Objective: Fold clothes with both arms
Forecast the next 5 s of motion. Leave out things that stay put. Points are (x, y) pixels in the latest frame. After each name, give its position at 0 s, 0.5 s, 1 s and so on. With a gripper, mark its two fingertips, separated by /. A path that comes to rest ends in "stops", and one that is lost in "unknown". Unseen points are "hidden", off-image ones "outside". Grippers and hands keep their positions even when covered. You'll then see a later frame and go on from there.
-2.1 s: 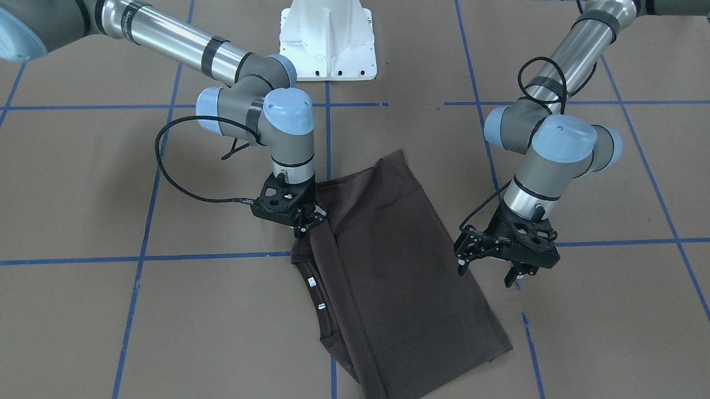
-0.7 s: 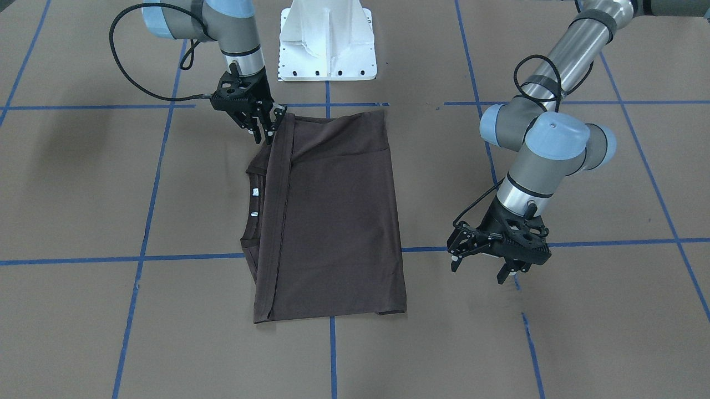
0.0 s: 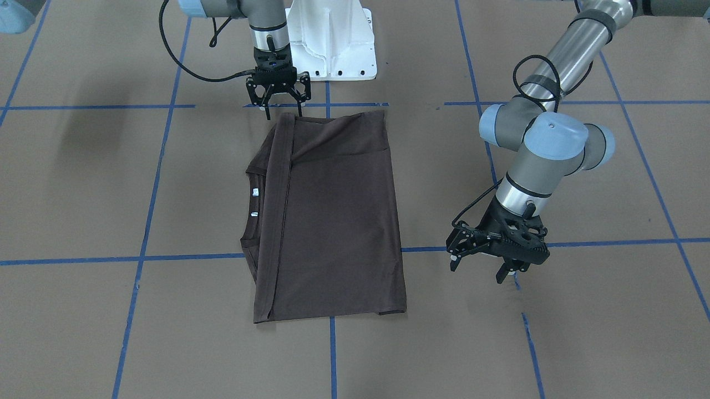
robot's right gripper: (301, 115)/(268, 118) (296, 119)/(276, 124) (294, 120)/(279, 124) (292, 119)/(286, 121) (289, 120)/(288, 120) (267, 121)/(266, 121) (255, 116)/(255, 116) (263, 110)/(246, 111) (270, 107)/(234, 110) (277, 121)/(241, 124) (271, 123)/(235, 125)

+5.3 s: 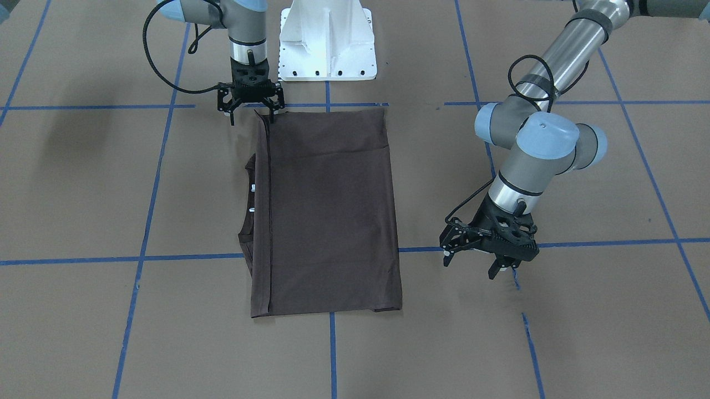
robot's left gripper: (488, 276)/(446, 264) (487, 276)/(446, 264) (487, 276)/(446, 264) (477, 269)/(436, 257) (435, 200)/(400, 187) (404, 142)/(375, 133) (387, 121)/(374, 120) (385, 117)/(374, 117) (382, 116)/(373, 116) (376, 115)/(376, 115) (375, 114)/(374, 114)
robot's right gripper: (270, 123)/(234, 125) (260, 128)/(224, 129) (230, 141)/(192, 140) (238, 144)/(199, 144) (257, 123)/(218, 127) (263, 110)/(227, 114) (263, 108)/(229, 112) (263, 108)/(228, 113) (263, 108)/(228, 113) (262, 109)/(228, 114) (268, 115)/(238, 112)

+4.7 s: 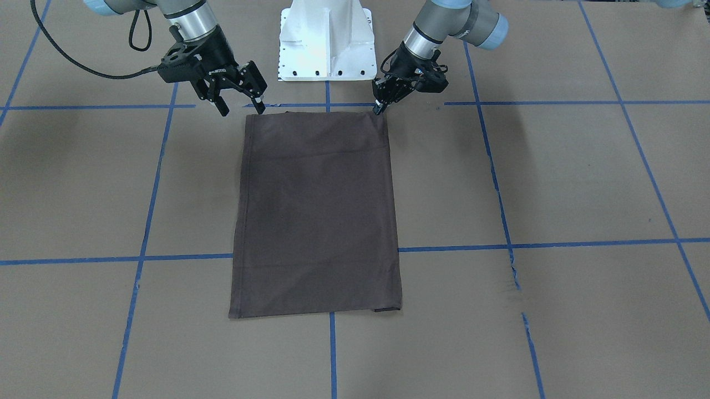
dark brown T-shirt: (317, 214) (317, 214) (317, 214) (317, 214) (317, 214) (317, 214) (318, 212) (320, 206) (323, 200) (321, 167) (320, 148)
robot's left gripper: (376, 114)/(375, 114) (375, 113)/(374, 113) (373, 113)/(372, 113) (373, 112)/(372, 112) (373, 112)/(372, 112) (372, 112)/(372, 112) (372, 112)/(371, 112) (371, 110)/(370, 110) (369, 85)/(368, 84) (373, 40)/(372, 39) (367, 56)/(366, 56)
robot's right gripper: (262, 112)/(228, 115) (281, 111)/(254, 105) (291, 114)/(269, 104) (284, 124)/(268, 115) (283, 126)/(266, 117) (283, 129)/(267, 119) (288, 128)/(276, 120) (284, 127)/(283, 126) (282, 109)/(281, 109) (272, 56)/(271, 55) (277, 82)/(276, 82)

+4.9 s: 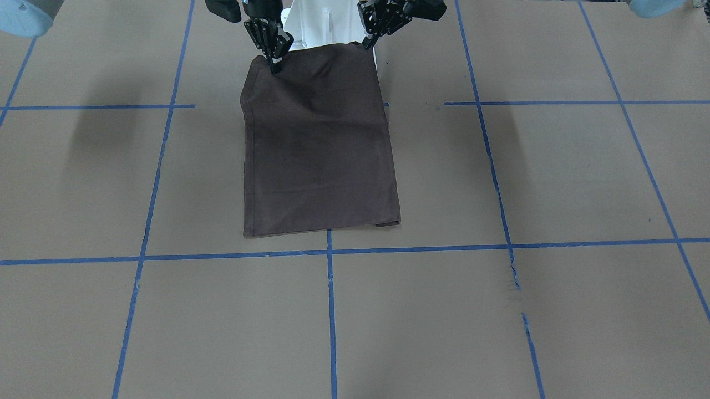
dark brown T-shirt: (319, 143) (320, 160) (321, 174) (321, 180) stops
robot's left gripper: (367, 50)/(366, 50) (377, 84)/(376, 84) (379, 134)/(378, 134) (387, 176)/(386, 176) (389, 186)/(388, 186) (389, 187)/(388, 187) (404, 189)/(384, 188) (422, 187)/(384, 184) (422, 187)/(384, 184) (421, 186)/(384, 183) (416, 185)/(379, 182)
robot's right gripper: (276, 73)/(275, 73) (278, 105)/(276, 104) (279, 136)/(278, 135) (286, 161)/(284, 160) (290, 187)/(288, 186) (287, 194)/(285, 193) (302, 195)/(278, 184) (321, 182)/(286, 171) (309, 195)/(272, 186) (259, 246)/(218, 238) (249, 264)/(207, 260)

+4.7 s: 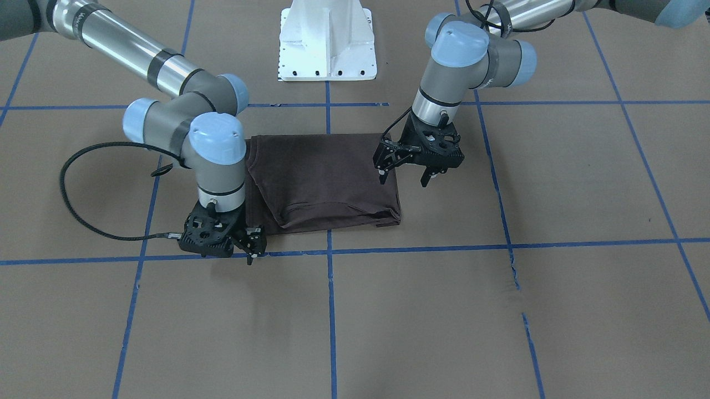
dark brown T-shirt: (322, 184) (322, 184) (322, 184) (325, 187) (334, 193) (339, 196) stops
robot's left gripper: (421, 186)/(383, 183) (411, 188)/(373, 186) (401, 197)/(364, 196) (403, 202)/(367, 202) (432, 227)/(395, 230) (450, 241)/(410, 243) (430, 231)/(394, 233) (418, 223)/(385, 225) (436, 227)/(403, 229) (468, 241)/(433, 242) (488, 226)/(446, 222)
robot's right gripper: (250, 261)/(208, 254) (250, 261)/(208, 257) (243, 255)/(202, 251) (242, 253)/(200, 250) (243, 252)/(202, 248) (244, 252)/(203, 248) (244, 251)/(202, 248) (236, 253)/(195, 249) (236, 253)/(194, 249) (233, 253)/(191, 249) (173, 255)/(128, 254)

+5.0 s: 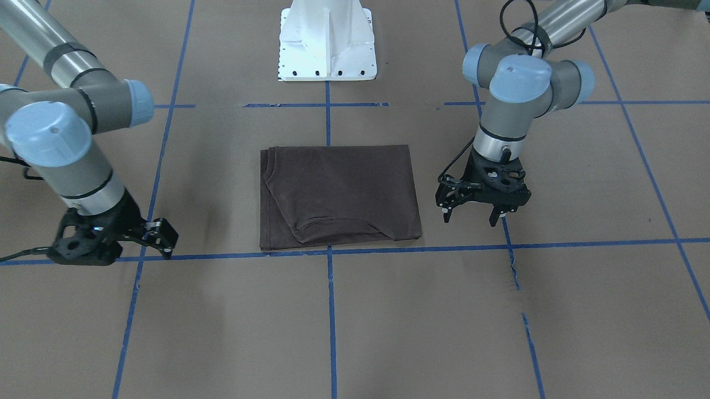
robot's left gripper: (489, 225)/(447, 221) (585, 167)/(537, 159) outside/(671, 127) outside outside outside stops
robot's right gripper: (170, 255)/(125, 254) outside outside outside stops

